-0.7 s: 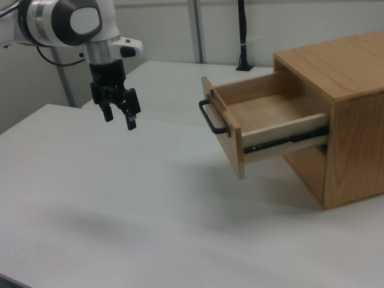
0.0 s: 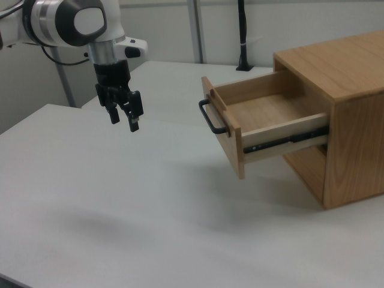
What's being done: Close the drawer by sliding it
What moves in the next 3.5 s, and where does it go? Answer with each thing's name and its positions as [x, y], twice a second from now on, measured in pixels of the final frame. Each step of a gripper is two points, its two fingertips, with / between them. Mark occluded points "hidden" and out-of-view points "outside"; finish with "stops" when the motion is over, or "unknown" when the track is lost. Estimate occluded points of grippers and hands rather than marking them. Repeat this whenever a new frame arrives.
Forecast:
wooden drawer with black handle: [264, 120] [264, 120] [275, 117] [295, 110] [315, 104] [321, 103] [327, 101] [332, 100]
gripper: [136, 130]/[118, 123] [141, 126]/[141, 126] [178, 128]/[178, 128] [222, 122]/[222, 122] [266, 114]/[265, 114] [287, 106]/[287, 106] [291, 105]/[290, 105] [235, 102]/[235, 102]

